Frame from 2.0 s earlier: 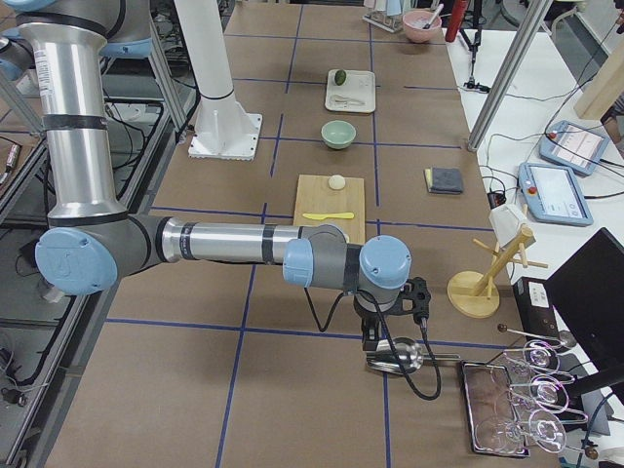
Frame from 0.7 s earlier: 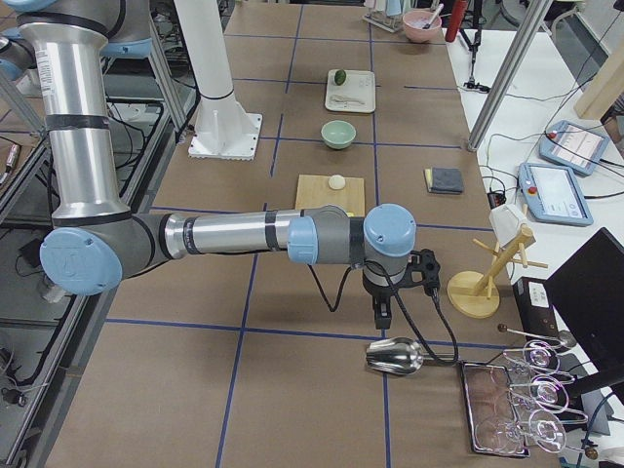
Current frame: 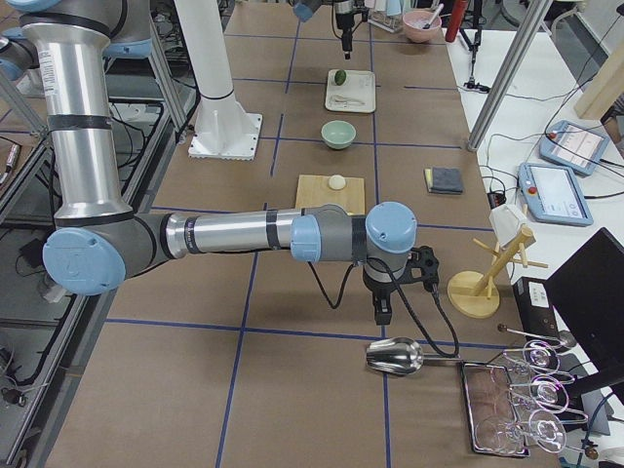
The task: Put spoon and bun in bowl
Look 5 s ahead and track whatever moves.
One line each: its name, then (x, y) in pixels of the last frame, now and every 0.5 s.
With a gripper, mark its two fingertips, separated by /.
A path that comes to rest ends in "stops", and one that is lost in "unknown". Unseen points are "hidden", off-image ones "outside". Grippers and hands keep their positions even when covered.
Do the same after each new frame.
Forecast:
left gripper (far arm): (348, 59)/(348, 57) (344, 82)/(344, 78) (343, 98)/(343, 94) (347, 99)/(347, 95) (351, 100)/(351, 97) stops
right gripper (near arm): (383, 325)/(383, 318) (383, 324)/(383, 317) (383, 313)/(383, 306) (382, 280)/(382, 273) (381, 253)/(381, 247) (378, 243)/(378, 238) (377, 240)/(377, 235) (376, 240)/(376, 234) (375, 240)/(375, 234) (375, 240)/(375, 234) (372, 233)/(372, 227)

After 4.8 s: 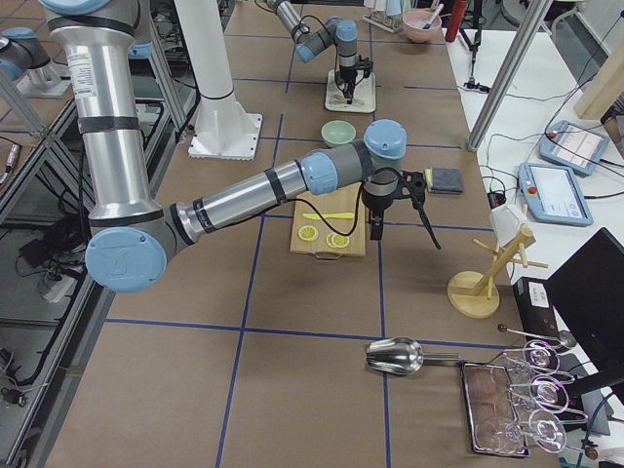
white spoon: (346, 99) (347, 94) (348, 89) (348, 87) hidden hidden hidden hidden (351, 130) stops
left gripper (far arm): (349, 104)/(349, 102) (351, 98)/(351, 96) (354, 91)/(354, 89) (352, 95)/(352, 93) (346, 111)/(346, 109) (341, 121)/(341, 119) (338, 122)/(338, 119) (340, 114)/(340, 110) (357, 99)/(357, 95) (362, 86)/(362, 82) (367, 73)/(367, 70)
right gripper (near arm): (375, 240)/(375, 234) (368, 223)/(368, 217) (362, 207)/(362, 201) (354, 194)/(354, 188) (345, 185)/(345, 180) (340, 180)/(340, 175) (340, 180)/(340, 175) (339, 181)/(339, 176) (333, 182)/(333, 177) (335, 184)/(335, 179) (337, 186)/(337, 180)

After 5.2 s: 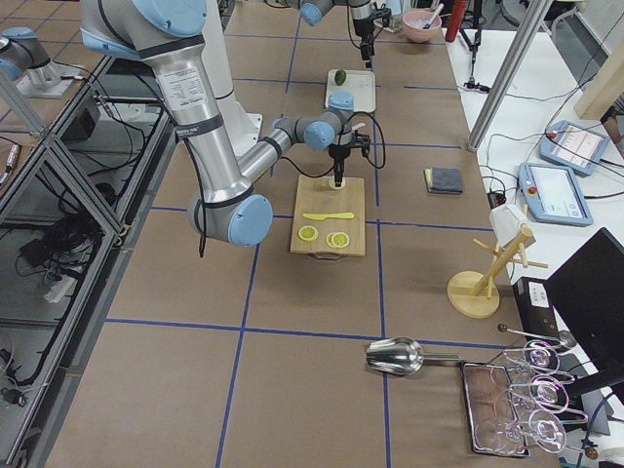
white bun: (336, 182) (337, 176) (338, 167) (340, 151) (342, 136) (341, 137) stops
left gripper (far arm): (369, 68)/(369, 64) (373, 60)/(373, 56) (375, 50)/(375, 46) (375, 36)/(375, 33) (375, 23)/(375, 20) (376, 20)/(376, 17) (376, 16)/(376, 13) (376, 13)/(376, 10) outside outside outside
right gripper (near arm): (338, 186)/(338, 180) (338, 179)/(338, 173) (339, 168)/(339, 164) (341, 151)/(341, 147) (343, 136)/(343, 132) (345, 136)/(345, 132) (346, 137)/(346, 132) (347, 137)/(347, 132) (354, 185)/(353, 178) (360, 233)/(359, 226) (367, 282)/(365, 274)

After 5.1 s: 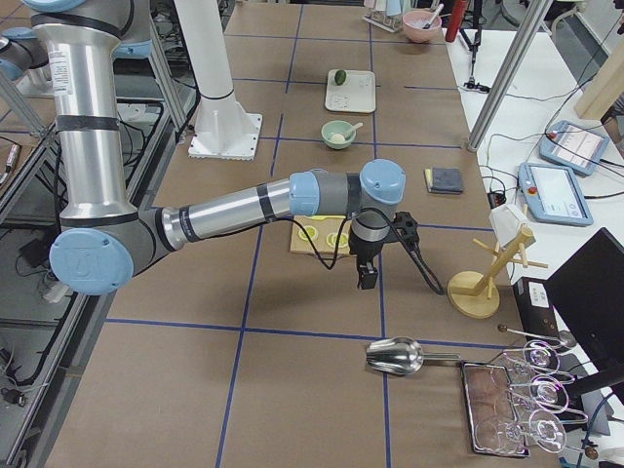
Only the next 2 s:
right gripper (near arm): (368, 289)/(366, 281) (361, 305)/(360, 297) (355, 321)/(355, 313) (350, 334)/(350, 327) (350, 334)/(350, 327)

